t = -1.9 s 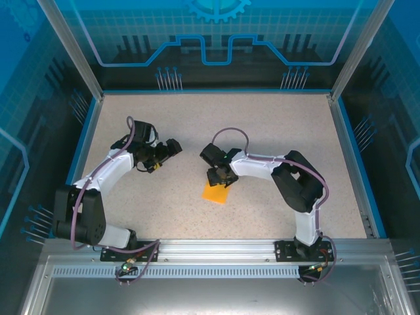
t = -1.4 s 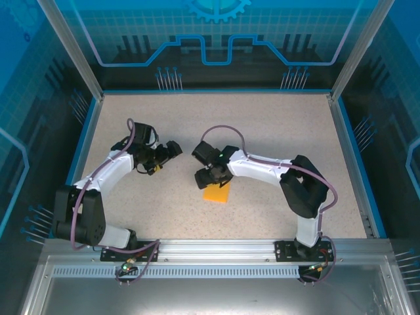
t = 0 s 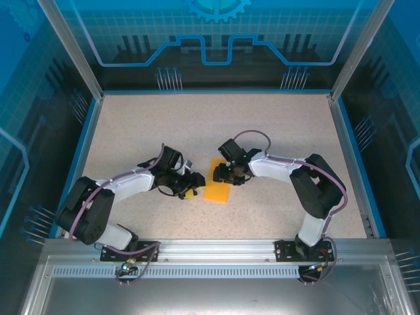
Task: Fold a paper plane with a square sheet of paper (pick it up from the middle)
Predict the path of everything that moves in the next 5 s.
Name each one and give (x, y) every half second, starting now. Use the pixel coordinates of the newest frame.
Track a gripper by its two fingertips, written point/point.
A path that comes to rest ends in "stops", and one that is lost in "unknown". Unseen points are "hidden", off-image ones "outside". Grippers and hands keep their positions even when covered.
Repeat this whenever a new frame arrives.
robot's left gripper: (197, 194)/(206, 188) (200, 199)/(209, 193) (202, 200)/(211, 194) (205, 197)/(213, 192) (206, 196)/(211, 192) (206, 195)/(211, 192) (208, 193)/(212, 191) (210, 191)/(214, 189) (214, 187)/(218, 183) stops
robot's right gripper: (217, 179)/(228, 181) (219, 180)/(229, 182) (218, 179)/(228, 182) (217, 179)/(227, 182) (219, 179)/(225, 180) (219, 191)/(222, 191) (221, 193)/(222, 193) (221, 193)/(222, 193) (221, 193)/(221, 193) (222, 190)/(226, 191) (226, 185)/(232, 187)

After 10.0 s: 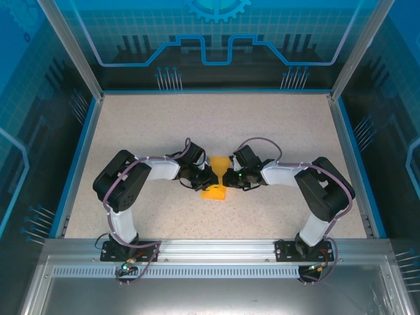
robot's left gripper: (216, 187)/(218, 186) (216, 187)/(218, 186) (216, 187)/(218, 186) (218, 180)/(220, 179) (215, 182)/(216, 181) (201, 173)/(203, 172) (206, 167)/(208, 166) (214, 179)/(215, 179) (213, 180)/(214, 179) (209, 177)/(210, 177) (210, 178)/(210, 178)

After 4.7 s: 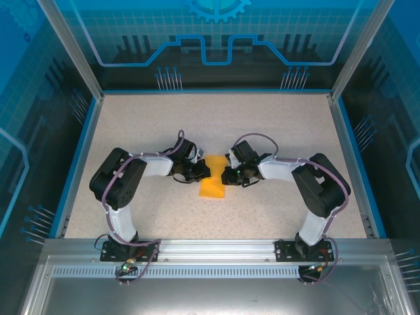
robot's left gripper: (210, 178)/(210, 178) (210, 178)/(210, 178) (210, 178)/(210, 178) (209, 178)/(209, 178) (209, 178)/(209, 178) (209, 178)/(209, 178) (209, 177)/(209, 177) (210, 177)/(210, 177) (218, 188)/(218, 188) (217, 190)/(217, 190) (206, 174)/(206, 174)
robot's right gripper: (223, 182)/(224, 182) (215, 188)/(216, 188) (215, 191)/(216, 191) (216, 192)/(217, 191) (221, 196)/(222, 196) (222, 193)/(223, 193) (220, 193)/(220, 193) (223, 196)/(224, 196) stops

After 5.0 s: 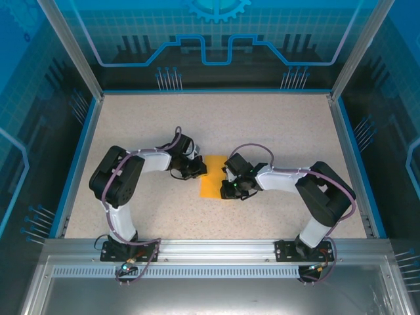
orange folded paper: (214, 177) (214, 177) (214, 177) (214, 177) (214, 177) (214, 177) (212, 170) (194, 152) (194, 154) (204, 163) (214, 166)
robot's left gripper: (206, 174)/(206, 174) (194, 160)/(201, 156) (200, 180)/(208, 174) (204, 182)/(210, 178) (209, 182)/(214, 178) (211, 181)/(214, 179) (212, 175)/(212, 175) (197, 149)/(198, 149) (203, 161)/(203, 162) (211, 173)/(216, 176) (217, 164)/(233, 166)
robot's right gripper: (224, 197)/(225, 197) (221, 189)/(226, 189) (219, 177)/(227, 177) (221, 177)/(222, 177) (223, 179)/(224, 179) (222, 175)/(228, 176) (236, 171)/(254, 172) (251, 171)/(273, 174) (264, 174)/(287, 181) (268, 175)/(289, 182) (264, 173)/(285, 181)

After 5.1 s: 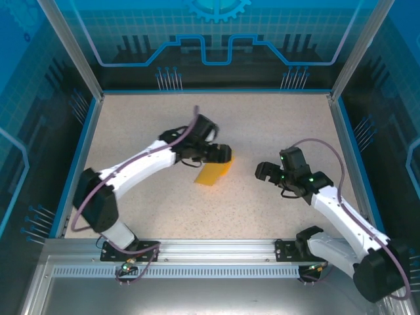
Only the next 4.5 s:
orange folded paper: (216, 166) (216, 169) (216, 171) (221, 175) (226, 179) stops
robot's left gripper: (209, 157)/(227, 157) (163, 165)/(183, 155) (150, 170)/(168, 156) (154, 170)/(172, 156) (196, 172)/(206, 166) (222, 180)/(227, 177) (221, 181)/(226, 178) (221, 181)/(226, 179) (223, 175)/(227, 173) (221, 177)/(226, 176)
robot's right gripper: (260, 171)/(281, 179) (202, 160)/(222, 161) (186, 169)/(204, 170) (195, 185)/(212, 182) (223, 184)/(242, 186) (239, 188)/(255, 196) (233, 196)/(242, 201) (237, 196)/(238, 197) (239, 197)/(239, 197) (234, 191)/(234, 191)

